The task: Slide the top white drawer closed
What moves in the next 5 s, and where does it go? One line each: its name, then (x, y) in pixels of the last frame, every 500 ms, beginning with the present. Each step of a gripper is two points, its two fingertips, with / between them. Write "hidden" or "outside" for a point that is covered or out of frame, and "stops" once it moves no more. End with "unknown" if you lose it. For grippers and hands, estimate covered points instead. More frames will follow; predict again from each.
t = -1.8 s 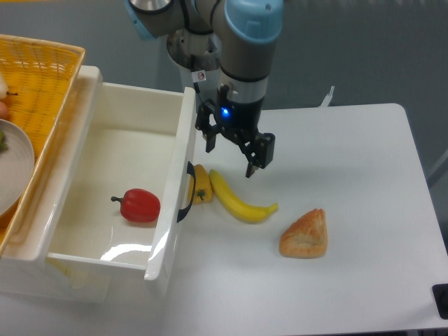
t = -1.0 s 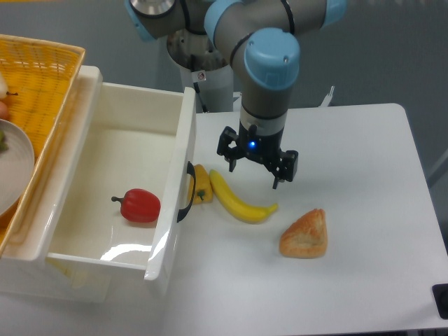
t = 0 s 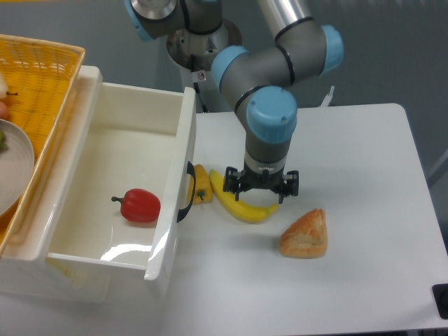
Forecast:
white drawer with black handle: (125, 182) (125, 182) (125, 182) (125, 182) (125, 182) (125, 182) (125, 182) (122, 183) (119, 184) (113, 183) (105, 182)
red bell pepper: (139, 206) (139, 206) (139, 206) (139, 206) (139, 206) (139, 206) (139, 206) (138, 206) (134, 208) (128, 207) (120, 205)
gripper: (280, 199)/(241, 198) (271, 210)/(232, 208) (259, 216)/(221, 213) (253, 218)/(215, 213) (247, 219)/(209, 214) (244, 220)/(207, 215) (244, 221)/(206, 215) (240, 222)/(202, 216) (238, 222)/(200, 215) (231, 224)/(193, 216) (225, 224)/(186, 215)

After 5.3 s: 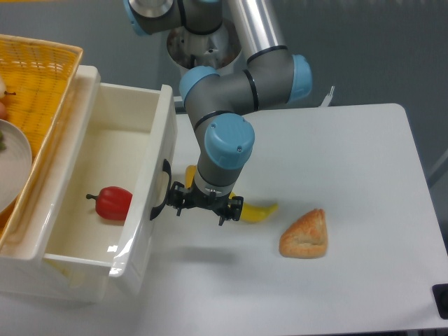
white drawer with black handle: (100, 181) (95, 180) (89, 178) (81, 177) (72, 175) (62, 174) (53, 175) (47, 175) (45, 175) stops
red bell pepper: (115, 204) (111, 203) (105, 201) (97, 200) (88, 198) (79, 198) (72, 198) (66, 198) (64, 198) hidden hidden
gripper: (218, 221)/(180, 212) (217, 220)/(178, 211) (212, 217)/(173, 208) (202, 216)/(164, 205) (196, 213)/(157, 201) (186, 212)/(147, 200) (178, 212)/(139, 199) (171, 213)/(132, 199) (170, 213)/(131, 199) stops

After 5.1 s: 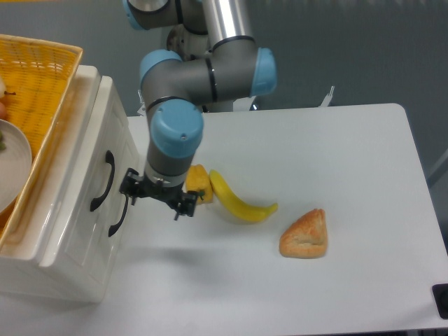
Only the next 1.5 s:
gripper: (172, 215)/(133, 201) (219, 219)/(178, 206) (259, 210)/(222, 191) (288, 205)/(256, 179)

